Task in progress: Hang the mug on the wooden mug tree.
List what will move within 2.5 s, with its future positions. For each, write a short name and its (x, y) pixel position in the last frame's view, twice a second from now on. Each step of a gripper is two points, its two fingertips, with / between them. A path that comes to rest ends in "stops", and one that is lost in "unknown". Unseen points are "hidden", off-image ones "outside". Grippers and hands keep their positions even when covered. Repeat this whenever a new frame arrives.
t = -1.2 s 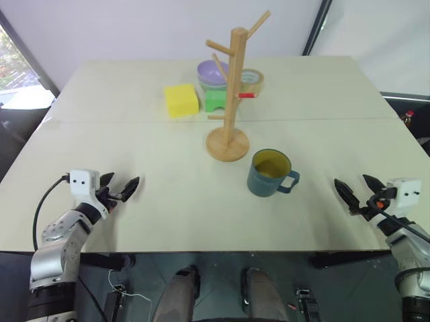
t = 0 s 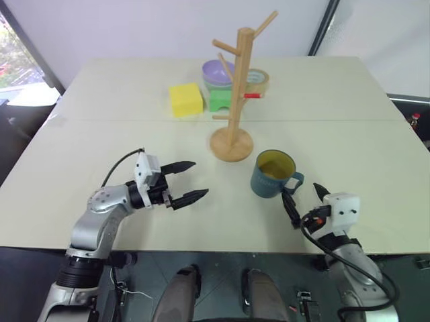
teal mug with yellow interior: (275, 174) (273, 173) (276, 175) (273, 174) (262, 141) (251, 115)
left gripper: (196, 163)/(209, 190) (202, 163)/(215, 192) (203, 162)/(216, 190) (192, 158)/(207, 184) (185, 145)/(201, 173) (179, 134)/(196, 163)
right gripper: (283, 190)/(314, 183) (285, 188)/(312, 185) (293, 184)/(301, 181) (292, 174)/(296, 170) (283, 136)/(286, 131) (272, 106)/(275, 101)

